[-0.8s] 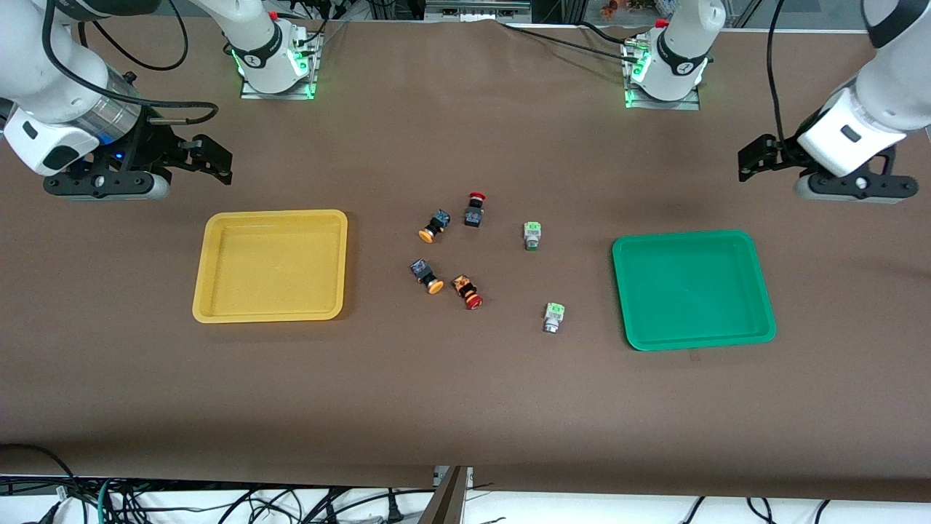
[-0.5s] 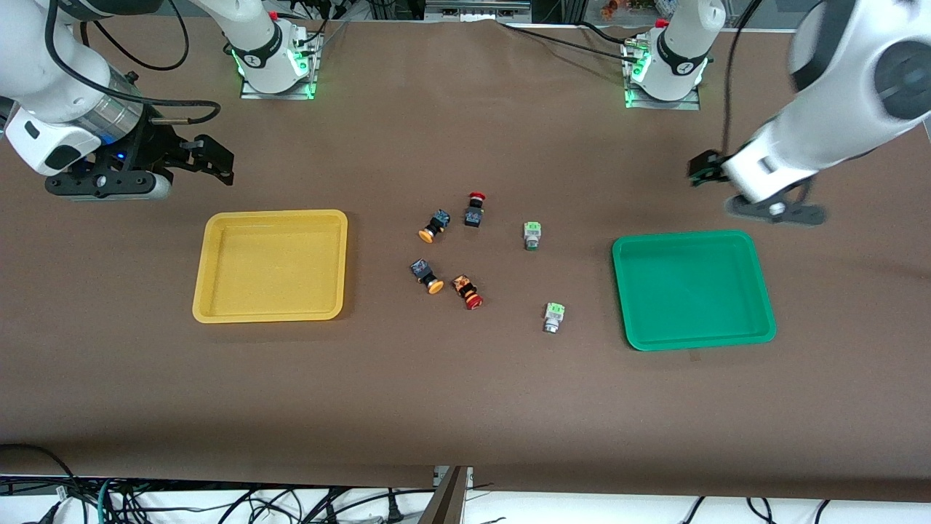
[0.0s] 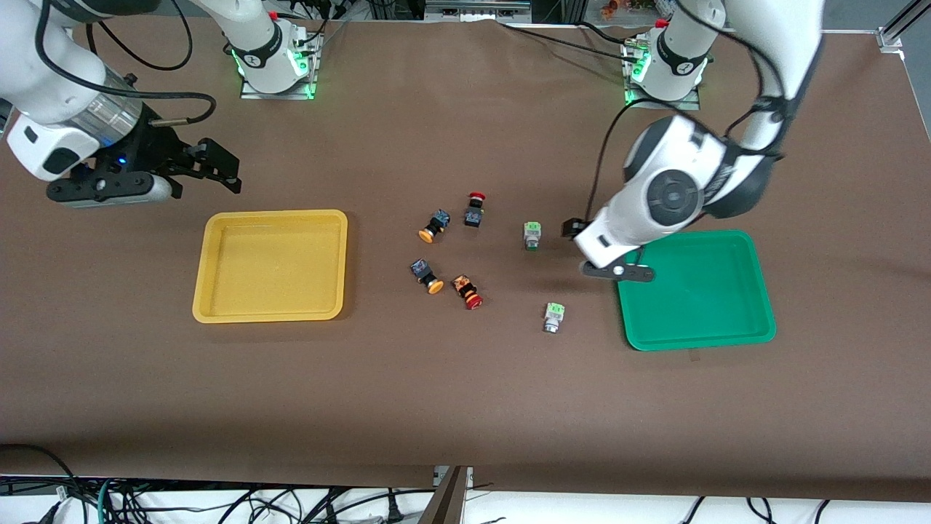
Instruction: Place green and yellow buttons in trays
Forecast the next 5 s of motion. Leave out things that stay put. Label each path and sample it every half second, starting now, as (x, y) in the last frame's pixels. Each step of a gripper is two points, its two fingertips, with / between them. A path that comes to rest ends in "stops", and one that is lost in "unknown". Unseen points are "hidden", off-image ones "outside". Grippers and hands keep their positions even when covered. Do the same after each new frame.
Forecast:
yellow button with black body: (426, 277) (426, 277) (426, 277) (426, 277) (426, 277) (415, 276) (349, 273) (270, 265) (280, 261) stops
green button with white body: (532, 234) hidden hidden hidden hidden hidden hidden (658, 288) hidden (658, 288) hidden
robot's left gripper: (574, 235)/(616, 240) (516, 232)/(555, 236) (514, 232)/(543, 236) (529, 230)/(545, 231) (613, 263)/(631, 268) (651, 283)/(668, 289) (653, 277)/(693, 290) (680, 269)/(727, 279) (630, 271)/(676, 285) (529, 296)/(570, 306) (533, 307)/(571, 317)
robot's right gripper: (183, 194)/(237, 190) (272, 234)/(320, 221) (351, 275)/(392, 261) (393, 285)/(430, 271) (402, 282)/(437, 270) (416, 278)/(433, 272) (330, 279)/(348, 272) (253, 264)/(270, 257) (269, 258)/(300, 251) (353, 226)/(384, 233) (410, 211)/(437, 225)

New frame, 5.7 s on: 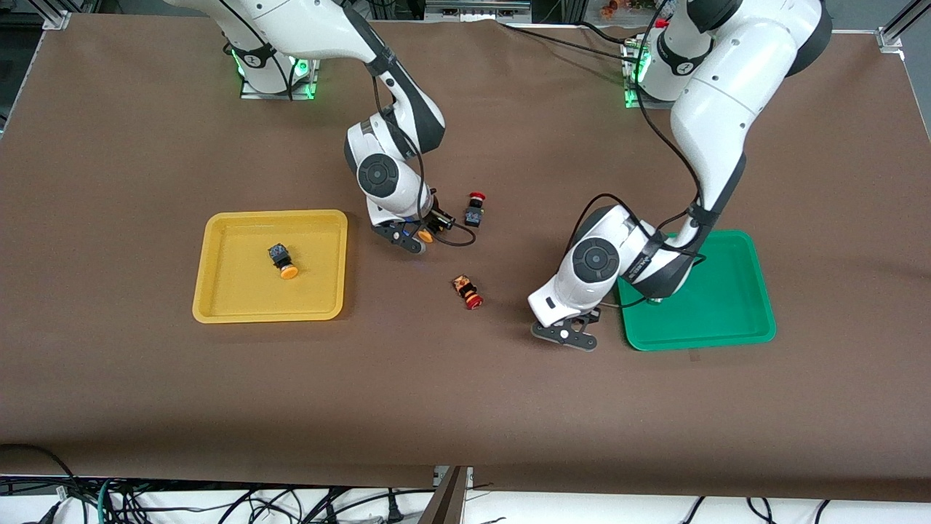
yellow button with black body: (433, 226) (391, 237) (348, 248) (317, 256) stops
robot's left gripper: (551, 314)/(568, 319) (652, 308)/(671, 316) (717, 303)/(734, 312) (704, 289)/(746, 311) (724, 242)/(780, 262) (814, 195)/(876, 200) (792, 195)/(853, 202) stops
robot's right gripper: (430, 215)/(445, 223) (371, 228)/(387, 233) (314, 243)/(330, 244) (298, 248)/(331, 250) (289, 249)/(330, 250) (259, 228)/(303, 226) (219, 200)/(268, 196) (196, 196)/(245, 188) (183, 197)/(235, 189) (165, 194)/(219, 187) (165, 200)/(219, 193)

